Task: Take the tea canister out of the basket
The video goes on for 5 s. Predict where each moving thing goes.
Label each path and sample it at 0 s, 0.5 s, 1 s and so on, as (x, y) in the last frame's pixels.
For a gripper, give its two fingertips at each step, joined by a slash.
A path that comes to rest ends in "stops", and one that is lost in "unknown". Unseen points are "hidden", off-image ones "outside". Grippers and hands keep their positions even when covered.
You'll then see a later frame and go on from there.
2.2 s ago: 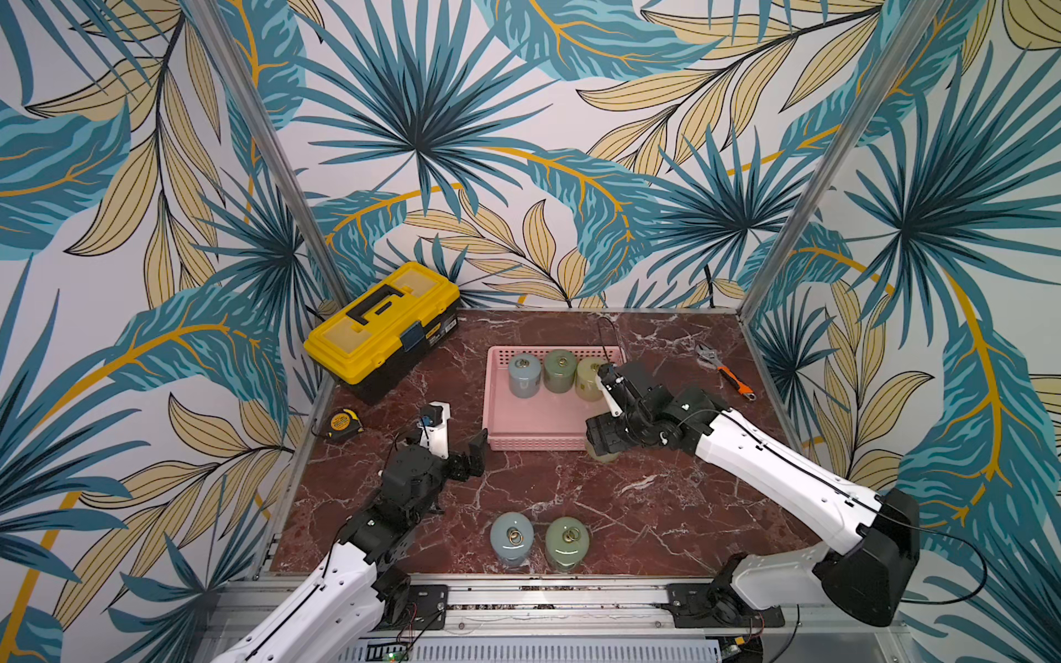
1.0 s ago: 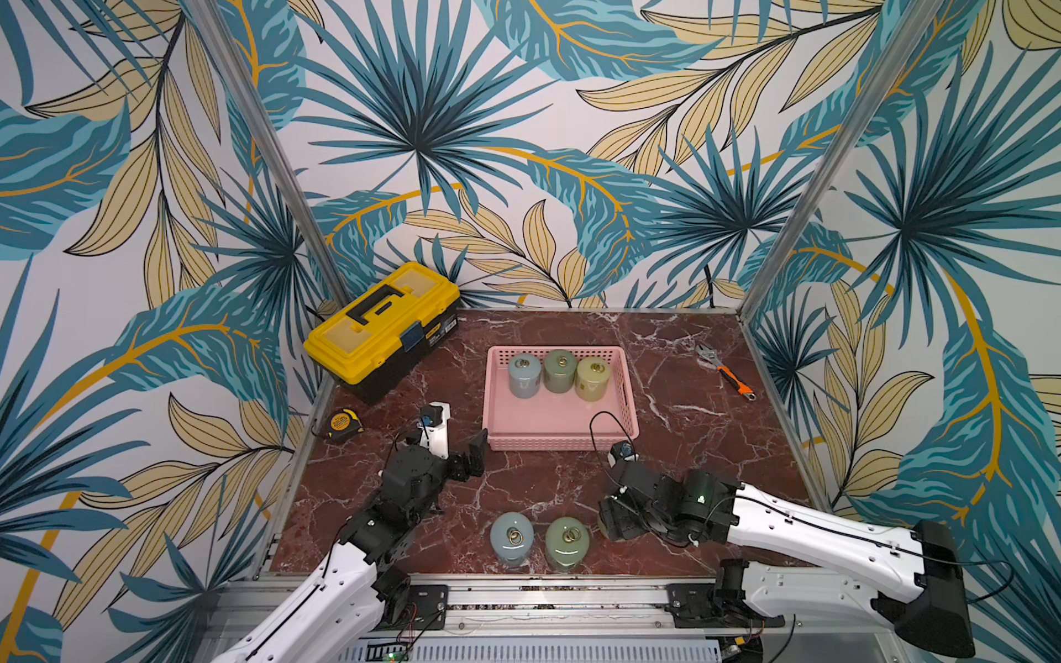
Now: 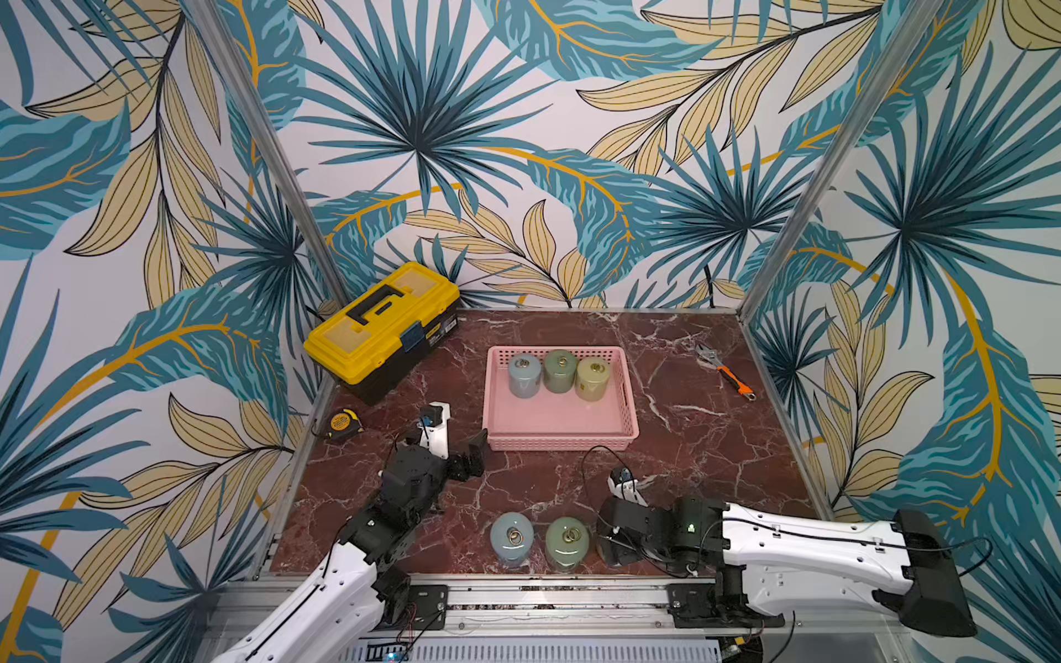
left gripper: (486, 431)/(481, 466) (486, 431)/(481, 466) (486, 431)/(481, 466) (487, 434)/(482, 471) (497, 430)/(490, 465) (513, 414)/(503, 447) (525, 390)/(519, 418) (531, 375)/(529, 403) (539, 363)/(538, 390) (544, 360)/(542, 387) (548, 360)/(546, 386)
right gripper: (597, 527)/(607, 562) (597, 528)/(606, 563) (597, 525)/(605, 562) (597, 508)/(604, 546) (607, 480)/(614, 516) (617, 451)/(625, 485) (619, 434)/(626, 467) (627, 420)/(631, 452) stops

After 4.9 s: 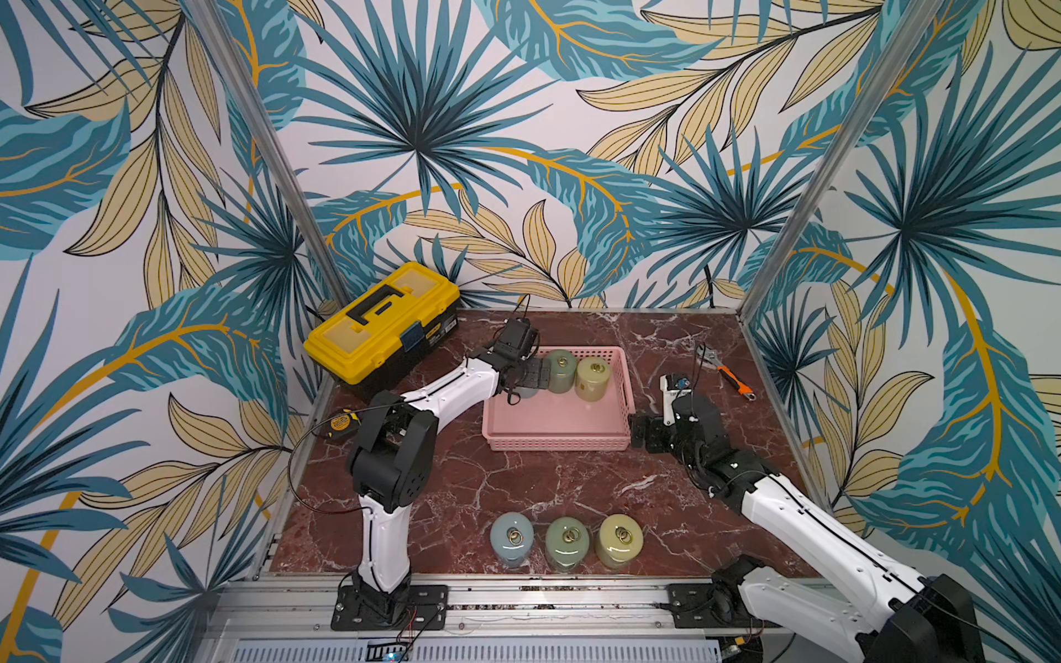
small blue tea canister: (524, 375) (524, 375) (524, 375) (524, 375) (519, 380) (514, 391) (523, 415) (542, 439) hidden hidden hidden
left gripper: (547, 360)/(545, 386) (549, 360)/(547, 386) (547, 361)/(545, 386) (545, 360)/(544, 386) (538, 369)/(534, 399) (530, 386)/(524, 418) (542, 417)/(532, 452) (562, 445)/(554, 479) (575, 458)/(567, 493) (585, 466)/(577, 501) (589, 467)/(580, 502)

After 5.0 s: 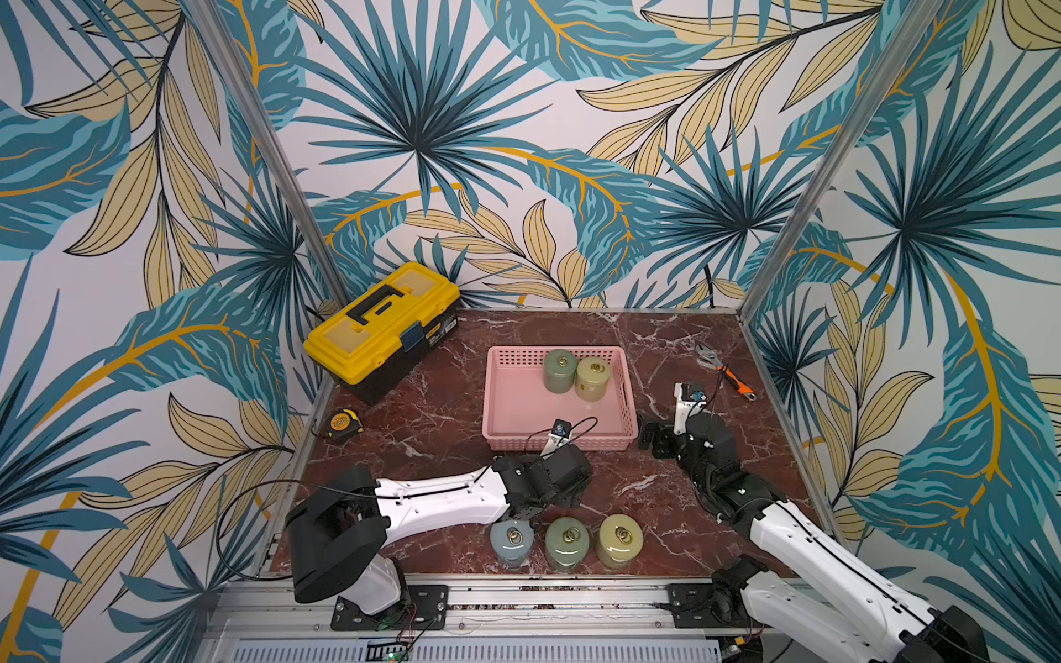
left gripper: (589, 467)/(580, 502) (592, 469)/(584, 504) (595, 473)/(587, 506) (597, 475)/(588, 508) (597, 472)/(589, 506) (589, 464)/(582, 499) (544, 438)/(540, 474) (513, 432)/(508, 470) (498, 429)/(493, 469) stops
right gripper: (638, 418)/(640, 448) (638, 418)/(640, 448) (638, 418)/(640, 448) (638, 418)/(640, 448) (638, 418)/(640, 448) (638, 414)/(640, 446) (628, 408)/(635, 441) (617, 394)/(624, 427) (604, 382)/(612, 413) (593, 370)/(601, 400) (584, 364)/(592, 393)

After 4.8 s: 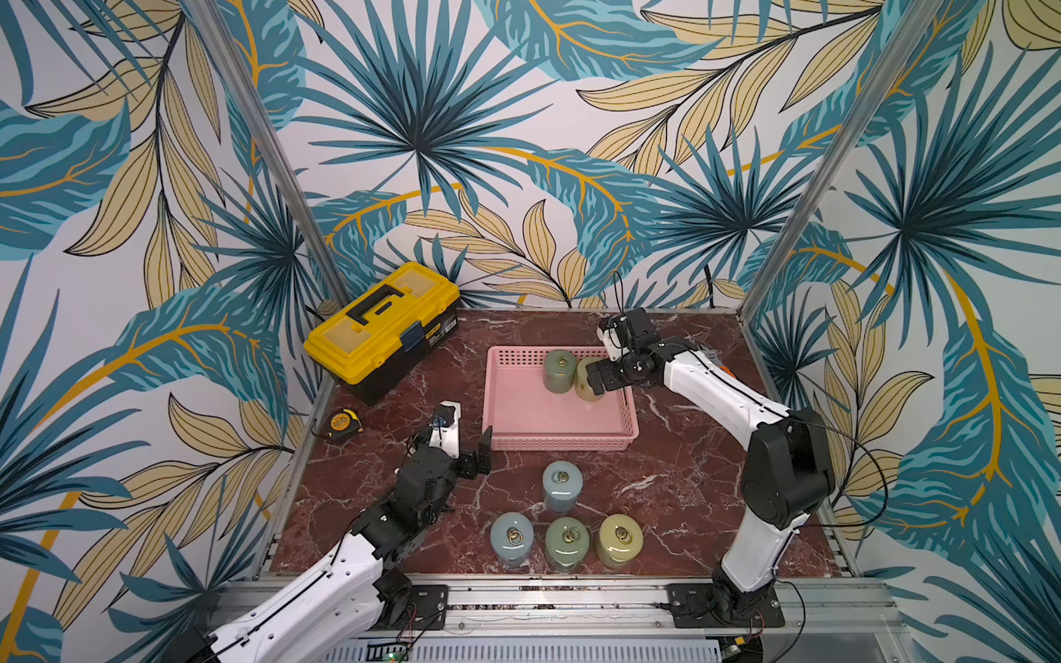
small yellow tea canister: (592, 378) (592, 378) (592, 378) (592, 378) (592, 378) (595, 378) (602, 377) (611, 381) (618, 397) (621, 422) (622, 448)
right gripper: (587, 365)/(595, 394) (579, 362)/(587, 390) (574, 361)/(583, 390) (572, 360)/(581, 388) (575, 360)/(582, 387) (580, 359)/(586, 386) (587, 356)/(594, 385) (596, 361)/(604, 391) (603, 380)/(613, 411) (606, 409)/(617, 444) (602, 436)/(614, 472)

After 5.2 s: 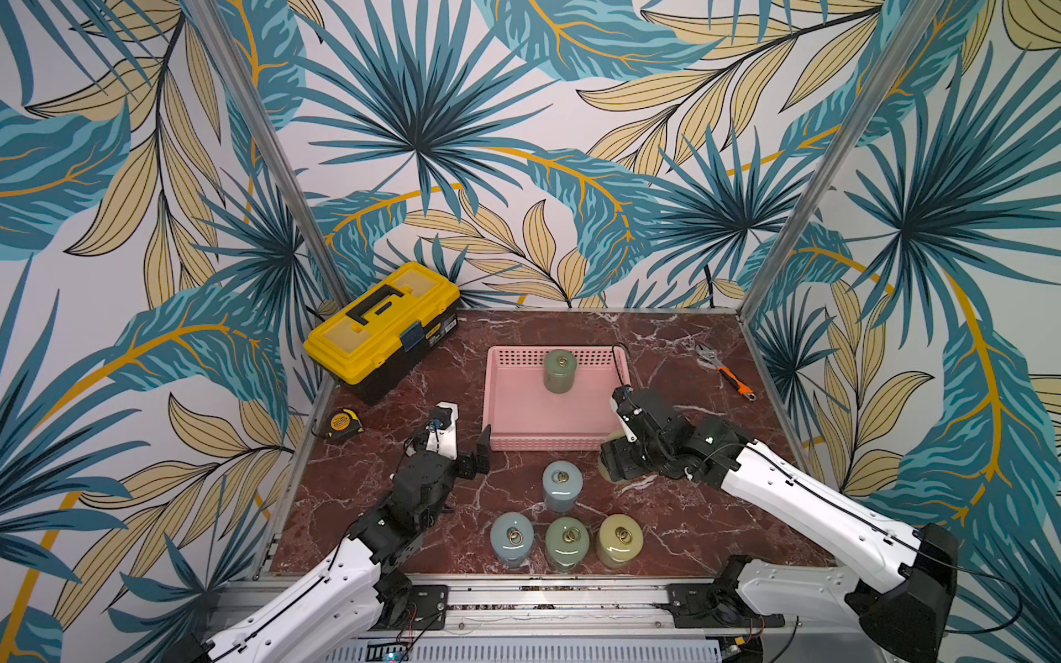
small yellow tea canister: (622, 456) (615, 469) (612, 476) (610, 482) stops
left gripper: (489, 426)/(487, 467) (489, 426)/(487, 467) (489, 426)/(487, 467) (489, 426)/(487, 467) (489, 426)/(487, 467) (489, 426)/(487, 467) (492, 431)/(487, 472) (516, 409)/(507, 448) (536, 391)/(531, 426) (557, 374)/(554, 406) (576, 362)/(574, 392)
right gripper: (600, 444)/(612, 481) (595, 452)/(605, 487) (594, 457)/(603, 492) (592, 466)/(602, 501) (592, 469)/(602, 504) (590, 467)/(599, 502) (587, 456)/(595, 491) (605, 431)/(612, 466) (618, 418)/(623, 452) (628, 409)/(631, 443) (632, 409)/(634, 443)

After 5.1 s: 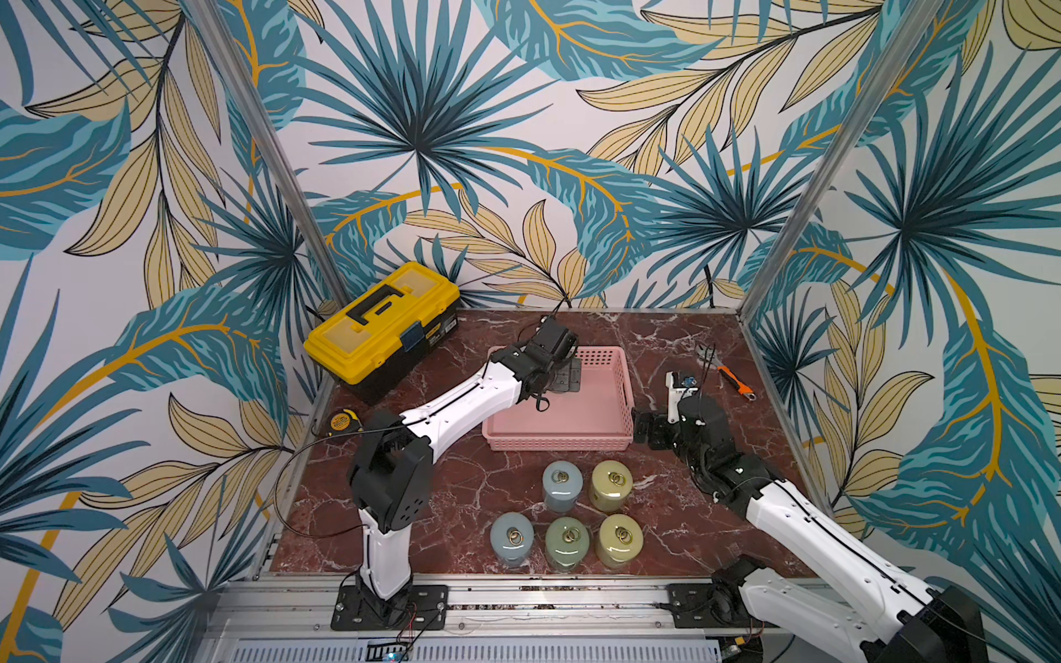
left gripper: (580, 360)/(579, 390) (589, 358)/(585, 386) (594, 356)/(590, 383) (592, 356)/(589, 382) (588, 355)/(585, 382) (587, 355)/(584, 382) (589, 348)/(585, 374) (587, 347)/(583, 376) (574, 365)/(570, 396) (557, 400)/(553, 435) (541, 435)/(535, 470)

